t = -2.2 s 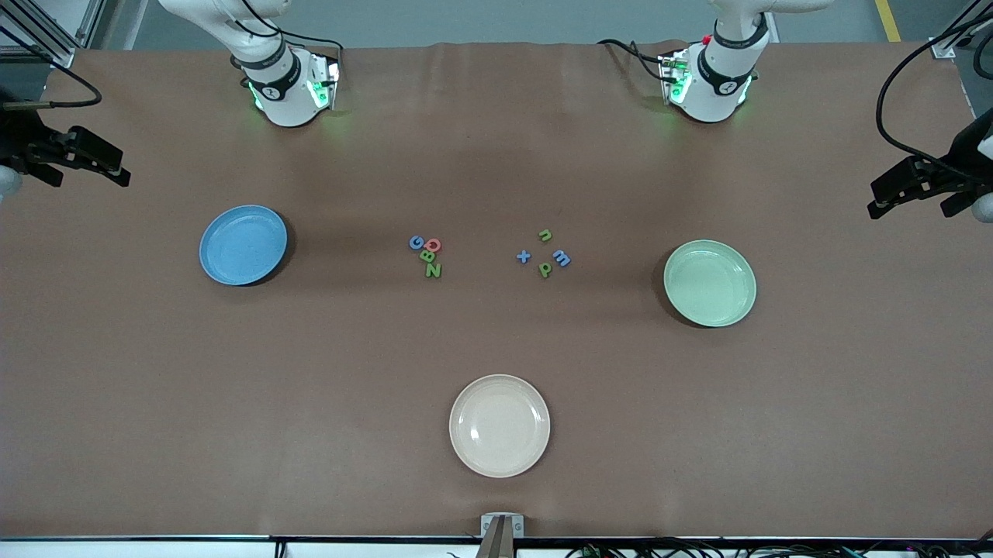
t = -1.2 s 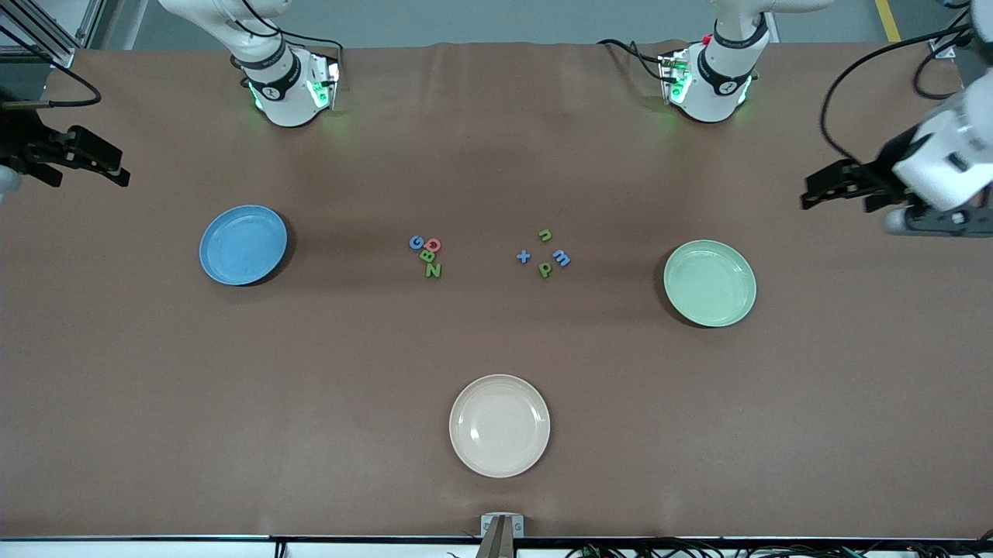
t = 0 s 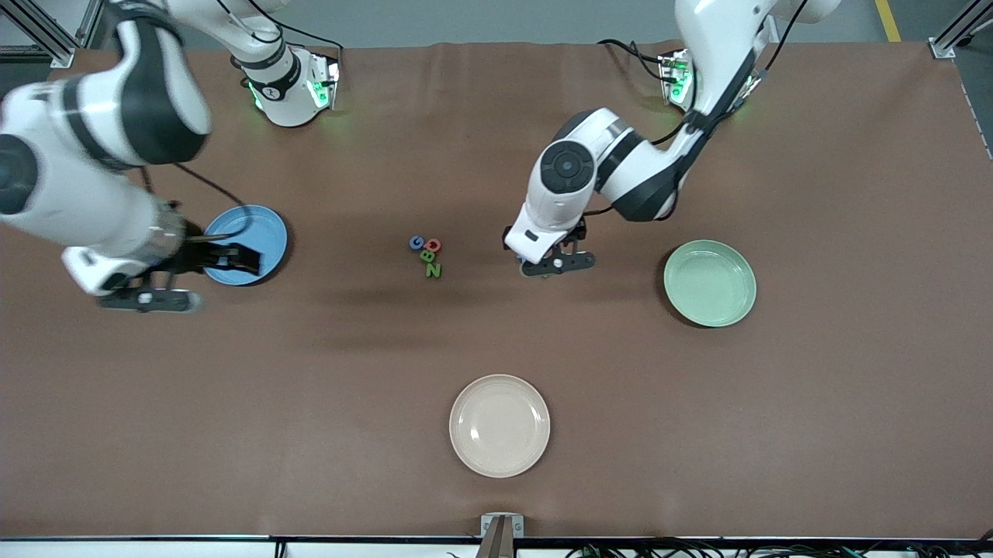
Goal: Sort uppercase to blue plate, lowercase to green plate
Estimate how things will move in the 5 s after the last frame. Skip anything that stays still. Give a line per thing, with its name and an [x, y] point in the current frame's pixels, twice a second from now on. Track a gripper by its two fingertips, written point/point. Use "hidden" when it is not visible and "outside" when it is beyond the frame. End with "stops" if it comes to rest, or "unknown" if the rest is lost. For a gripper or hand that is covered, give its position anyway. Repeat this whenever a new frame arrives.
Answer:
green uppercase N: [433, 270] [433, 270] [433, 270] [433, 270] hidden hidden hidden hidden hidden hidden [258, 250]
robot's left gripper: [518, 249]/[561, 242] [503, 251]/[539, 245] [504, 249]/[536, 244] [510, 252]/[538, 248] [510, 256]/[534, 253] [515, 257]/[528, 255] [517, 262]/[531, 259] [575, 254]/[590, 251] [659, 253]/[675, 251] [687, 267]/[702, 266] [683, 272]/[697, 272]
robot's right gripper: [206, 269]/[258, 270] [359, 260]/[403, 263] [403, 271]/[443, 272] [411, 278]/[446, 279] [417, 274]/[449, 275] [416, 272]/[445, 272] [422, 274]/[439, 274] [397, 282]/[412, 282] [296, 288]/[310, 284] [240, 259]/[254, 255] [239, 249]/[261, 244]

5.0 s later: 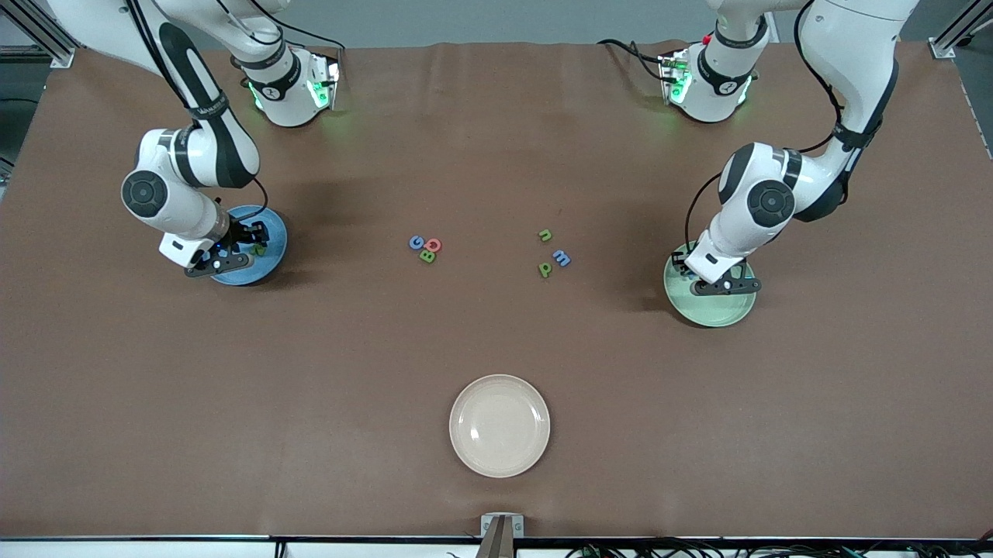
robot's left gripper: [684, 272]/[698, 271] [668, 273]/[704, 273] [606, 260]/[646, 262] [566, 257]/[606, 259] [548, 259]/[585, 261] [550, 262]/[581, 263] [547, 262]/[571, 262] stops
robot's right gripper: [238, 249]/[262, 243] [230, 250]/[268, 241] [304, 243]/[345, 243] [380, 236]/[419, 241] [415, 246]/[452, 254] [414, 261]/[446, 269] [415, 259]/[446, 267] [414, 249]/[443, 256] [415, 252]/[444, 258] [417, 255]/[443, 261] [422, 257]/[439, 261]

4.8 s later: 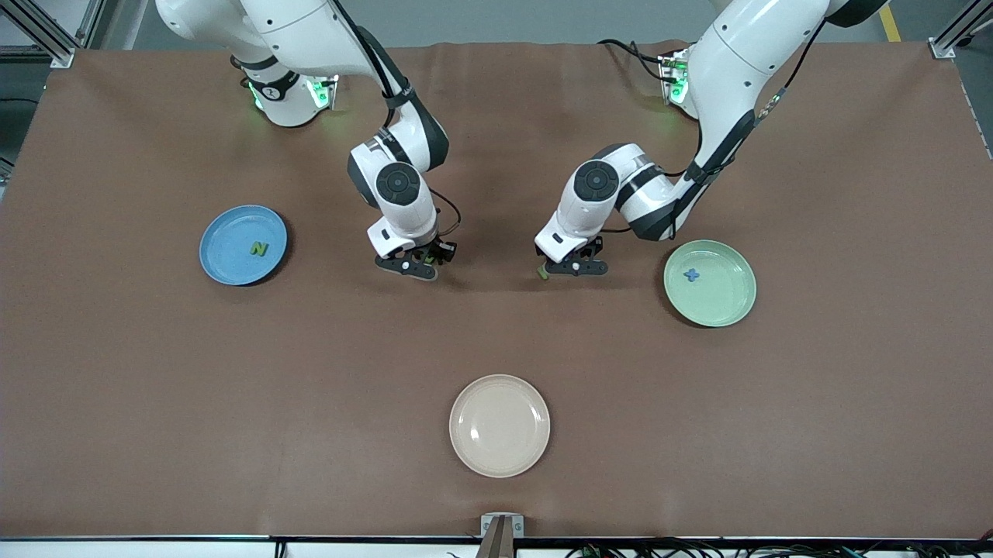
green uppercase B: [427, 256] [427, 257] hidden hidden hidden hidden [222, 246] [223, 245] [223, 245] hidden [223, 245]
robot's left gripper: [549, 258]/[574, 258] [553, 258]/[572, 258] [557, 259]/[569, 259] [562, 261]/[573, 260] [602, 264]/[614, 263] [685, 271]/[696, 271] [722, 272]/[734, 272] [709, 272]/[738, 273] [637, 271]/[677, 270] [564, 264]/[604, 259] [538, 272]/[576, 263]
robot's right gripper: [419, 256]/[441, 261] [421, 258]/[435, 261] [362, 262]/[378, 264] [254, 249]/[269, 246] [210, 248]/[224, 244] [213, 251]/[227, 247] [215, 251]/[228, 247] [201, 247]/[233, 237] [206, 244]/[247, 236] [307, 236]/[348, 237] [366, 223]/[405, 227]

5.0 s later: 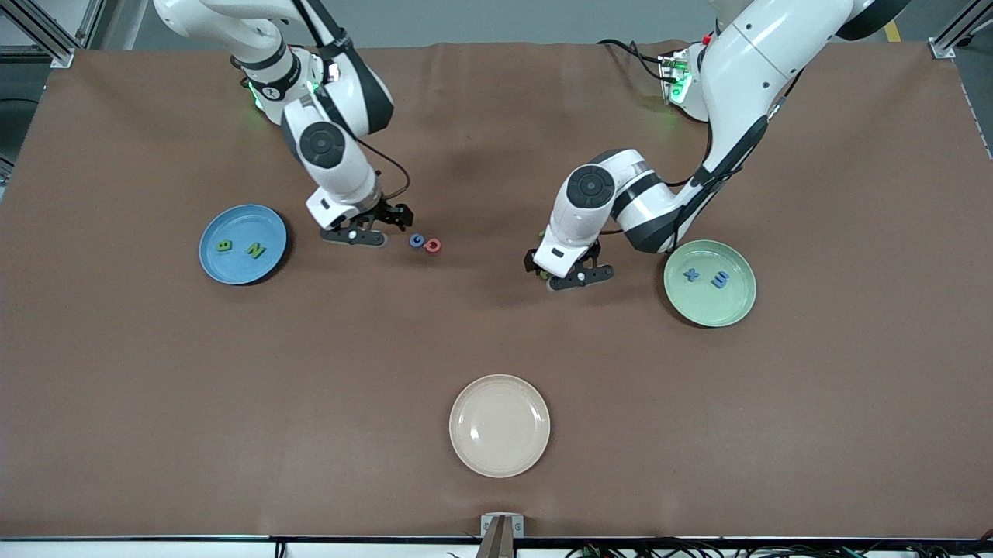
red uppercase Q: [433, 246] [433, 246] [433, 246] [432, 248] [428, 255] [424, 259] stops
robot's left gripper: [538, 271]/[576, 263] [532, 278]/[569, 270] [532, 277]/[561, 270] [535, 275]/[555, 270] [540, 273]/[551, 271] [554, 279]/[565, 276] [621, 274]/[633, 272] [671, 271]/[683, 270] [701, 268]/[713, 267] [704, 263]/[717, 262] [670, 263]/[711, 264]
robot's right gripper: [363, 224]/[402, 228] [388, 231]/[425, 235] [393, 232]/[430, 235] [395, 235]/[431, 239] [391, 245]/[426, 248] [388, 248]/[423, 251] [395, 238]/[430, 242] [399, 239]/[428, 242] [402, 241]/[426, 243] [405, 244]/[419, 245] [345, 260]/[360, 260]

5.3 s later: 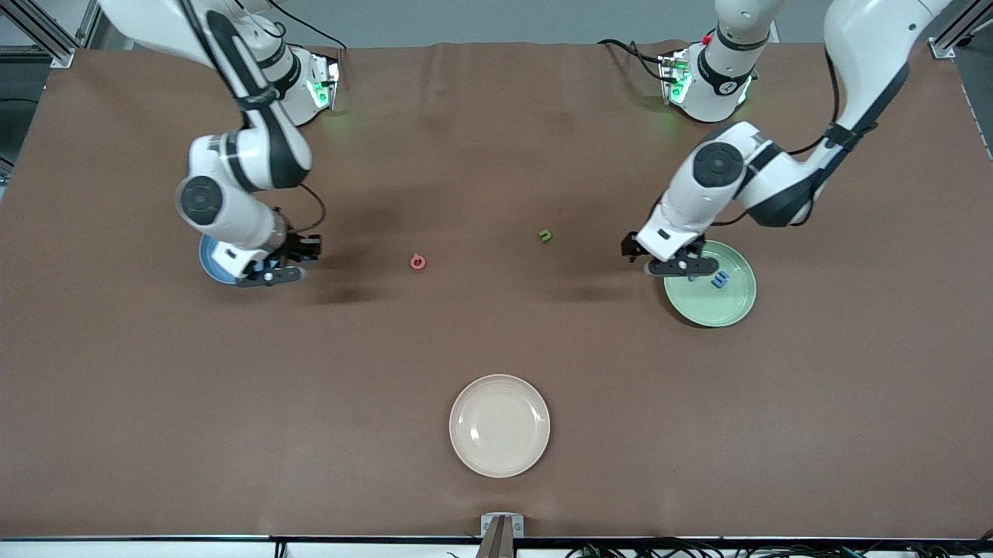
robot's left gripper: [631, 259]/[673, 257] [562, 233]/[601, 230] [537, 227]/[574, 223] [535, 234]/[564, 231] [538, 237]/[555, 236] [540, 239]/[552, 238] [553, 252]/[565, 251] [629, 269]/[642, 267] [700, 285]/[713, 283] [700, 294]/[713, 293] [691, 296]/[723, 293]
robot's right gripper: [298, 258]/[313, 256] [259, 236]/[273, 232] [250, 231]/[273, 227] [269, 241]/[308, 237] [347, 244]/[386, 246] [385, 266]/[422, 270] [396, 263]/[433, 267] [405, 261]/[434, 264] [412, 263]/[427, 264] [369, 264]/[384, 265] [284, 254]/[300, 252]

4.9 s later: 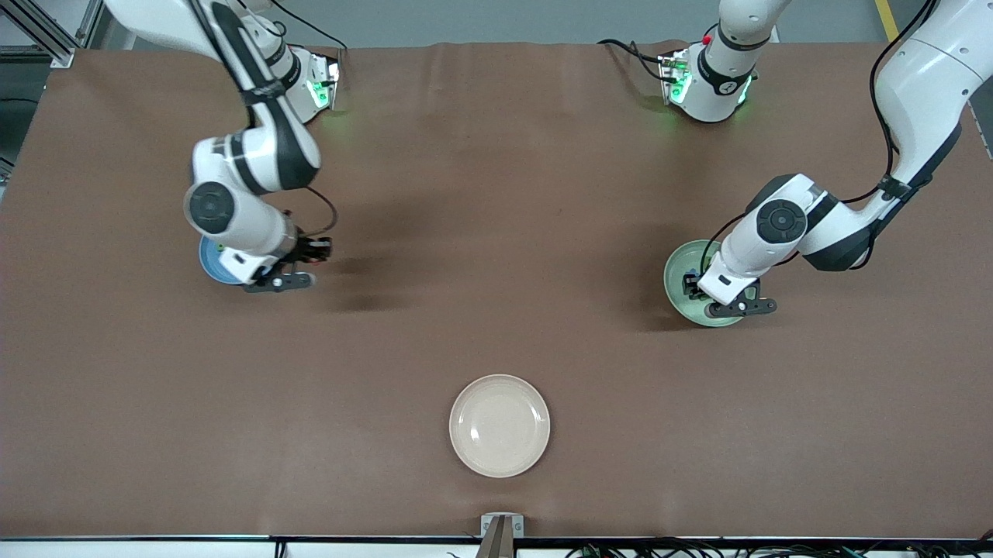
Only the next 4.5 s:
robot's left gripper: [693, 296]/[719, 294] [696, 303]/[735, 299] [702, 302]/[743, 298] [736, 287]/[779, 288] [799, 273]/[849, 271] [872, 265]/[931, 259] [891, 249]/[954, 242] [891, 248]/[953, 242] [873, 248]/[936, 244] [872, 246]/[935, 242]
robot's right gripper: [303, 258]/[319, 256] [247, 241]/[262, 238] [233, 235]/[247, 232] [220, 234]/[250, 226] [211, 239]/[249, 233] [143, 229]/[190, 224] [93, 219]/[147, 214] [81, 225]/[138, 221] [35, 227]/[98, 224] [34, 205]/[95, 203]

